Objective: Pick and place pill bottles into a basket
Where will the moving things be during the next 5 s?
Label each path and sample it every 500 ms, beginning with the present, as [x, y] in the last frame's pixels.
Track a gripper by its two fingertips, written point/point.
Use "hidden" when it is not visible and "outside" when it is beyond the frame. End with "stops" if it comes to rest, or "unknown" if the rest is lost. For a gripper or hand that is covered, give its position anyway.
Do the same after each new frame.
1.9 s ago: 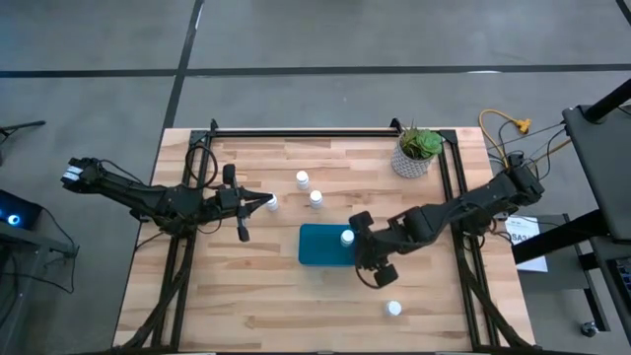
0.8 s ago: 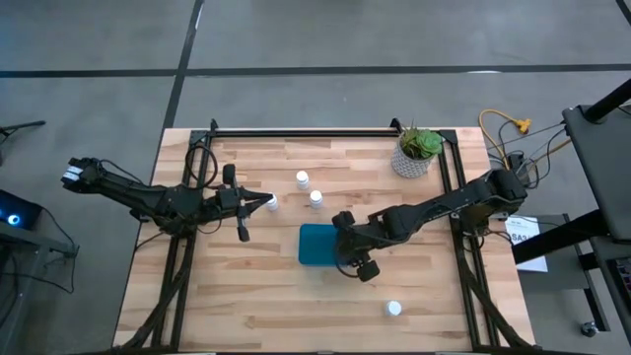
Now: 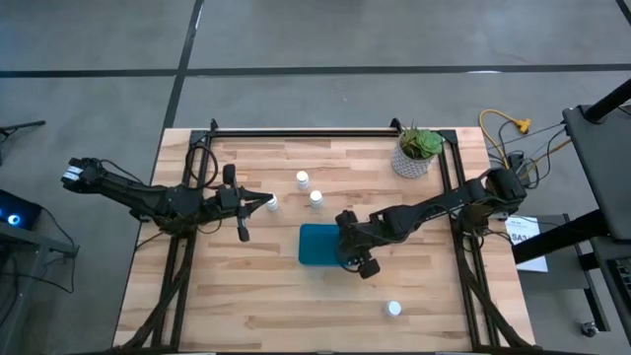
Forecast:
robot's right gripper: [343, 256]/[340, 248] [346, 257]/[342, 248] [346, 259]/[342, 250] [349, 260]/[344, 250] [348, 260]/[344, 249] [348, 260]/[343, 249] [347, 258]/[342, 248] [350, 258]/[346, 246] [364, 284]/[358, 272] [373, 300]/[366, 288] [380, 309]/[373, 297]

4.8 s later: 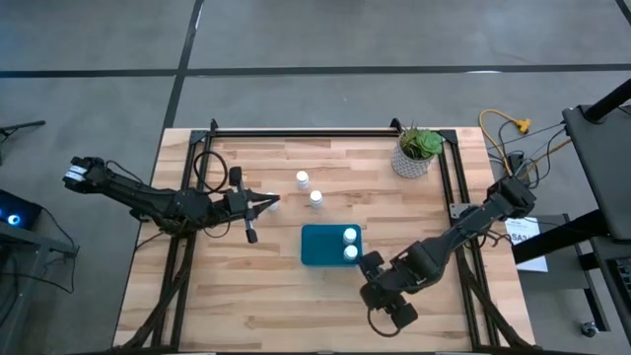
robot's right gripper: [377, 306]/[370, 294] [385, 314]/[378, 301] [392, 316]/[386, 303] [396, 314]/[390, 302] [396, 317]/[390, 305] [396, 315]/[391, 304] [397, 317]/[391, 306] [396, 315]/[391, 304] [394, 314]/[388, 301] stops

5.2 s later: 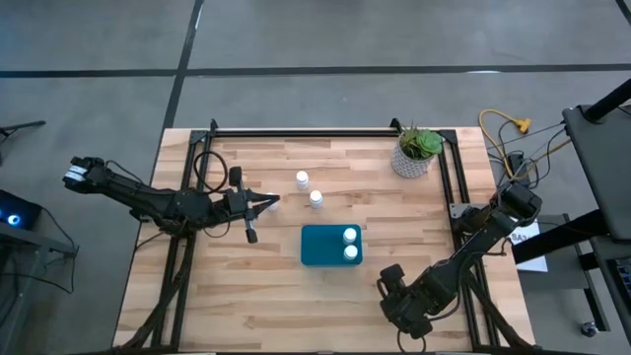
white pill bottle: hidden hidden hidden [358, 289] [347, 272] [337, 255] [335, 250] hidden hidden hidden hidden
robot's right gripper: [396, 314]/[388, 299] [394, 312]/[389, 301] [391, 310]/[386, 300] [371, 307]/[366, 297] [351, 279]/[346, 270] [341, 255]/[337, 245] [339, 252]/[335, 242] [334, 253]/[330, 244] [334, 257]/[330, 248] stops

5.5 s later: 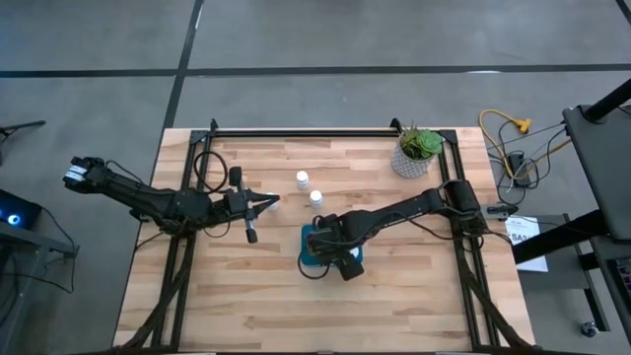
robot's left gripper: [279, 196]/[279, 196] [279, 196]/[279, 196] [279, 200]/[279, 200] [263, 198]/[263, 198] [264, 201]/[264, 201] [270, 198]/[270, 198] [272, 191]/[272, 191] [267, 184]/[271, 193] [263, 183]/[267, 195] [264, 188]/[267, 200] [265, 188]/[266, 199]
robot's right gripper: [337, 260]/[331, 247] [337, 258]/[331, 243] [330, 254]/[327, 239] [315, 246]/[314, 235] [319, 230]/[319, 229] [345, 217]/[345, 217] [351, 216]/[351, 216] [351, 210]/[351, 210] stops

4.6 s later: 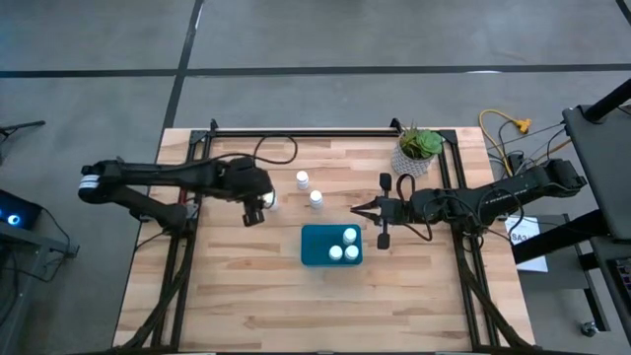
white pill bottle: [271, 202] [271, 202] [271, 202] [271, 202] [271, 202] [273, 202] [276, 201] [275, 201] [274, 201] [282, 209] [290, 222]
robot's left gripper: [264, 188]/[266, 200] [266, 187]/[267, 198] [270, 193]/[268, 203] [273, 190]/[271, 200] [271, 191]/[269, 202] [274, 191]/[273, 202] [277, 193]/[276, 204] [276, 194]/[275, 202] [273, 191]/[272, 199] [282, 202]/[280, 211] [288, 215]/[286, 224]

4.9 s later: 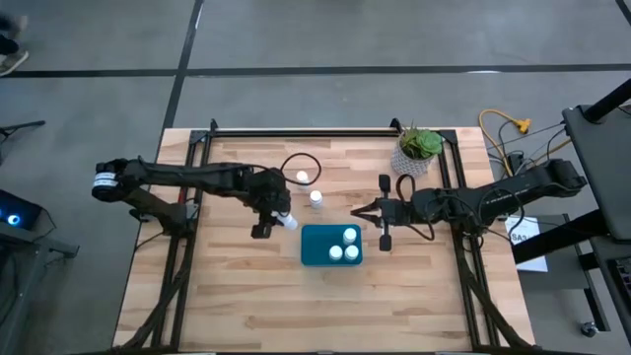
white pill bottle: [288, 221] [300, 226] [309, 230] [314, 231] [319, 233] [324, 234] [328, 234] [330, 235] stops
robot's left gripper: [287, 213]/[284, 222] [300, 216]/[297, 225] [310, 222]/[307, 231] [315, 222]/[312, 231] [322, 225]/[319, 234] [325, 226]/[322, 235] [327, 226]/[324, 235] [330, 229]/[327, 238] stops
robot's right gripper: [351, 213]/[351, 213] [366, 193]/[366, 193] [370, 193]/[370, 193] [370, 193]/[370, 193] [370, 193]/[370, 193] [370, 193]/[370, 193] [374, 191]/[374, 191] [375, 191]/[375, 191] [378, 186]/[378, 186] [389, 179]/[389, 179] [389, 179]/[389, 179]

